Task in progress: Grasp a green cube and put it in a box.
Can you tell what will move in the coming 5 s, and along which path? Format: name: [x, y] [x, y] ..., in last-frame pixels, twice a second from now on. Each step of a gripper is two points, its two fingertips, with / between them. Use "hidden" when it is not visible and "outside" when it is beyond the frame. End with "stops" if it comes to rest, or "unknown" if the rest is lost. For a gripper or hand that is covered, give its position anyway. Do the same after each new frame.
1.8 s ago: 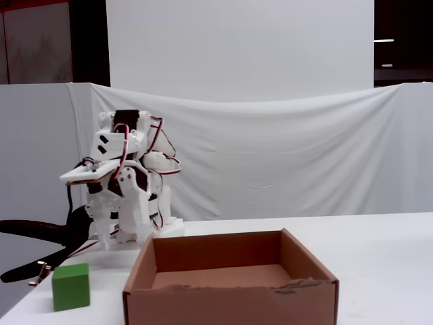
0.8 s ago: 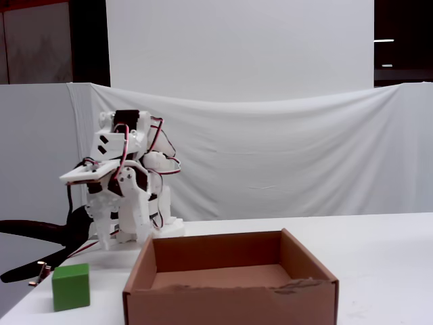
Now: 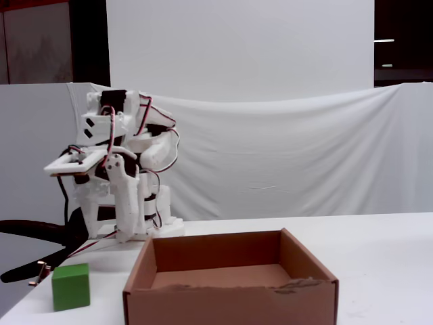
green cube: [71, 287] [71, 287] [71, 287] [71, 287] [71, 287] [71, 287] [71, 287] [72, 287] [71, 285] [93, 264] [131, 231]
gripper: [93, 251]/[106, 252] [56, 262]/[71, 264] [25, 278]/[47, 280] [32, 292]/[59, 292] [37, 299]/[67, 298] [25, 321]/[57, 320] outside/[64, 324] outside outside [53, 301]/[62, 300] [118, 226]/[127, 226]

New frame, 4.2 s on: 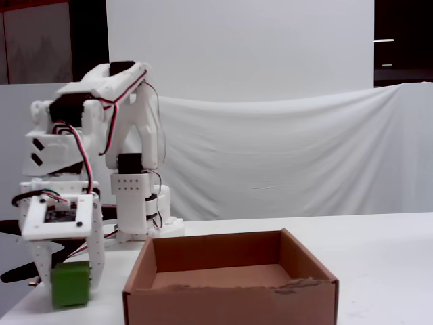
green cube: [70, 284] [108, 250] [146, 217] [174, 227] [182, 246] [183, 260] [186, 265] stops
gripper: outside/[55, 324] [75, 269]/[84, 269] [137, 225]/[146, 224] [165, 254]/[174, 253] [179, 272]/[186, 270] [178, 289]/[186, 287] [182, 295]/[189, 293] [172, 278]/[192, 273] [91, 240]/[107, 240] [102, 260]/[113, 261] [102, 264]/[112, 265]

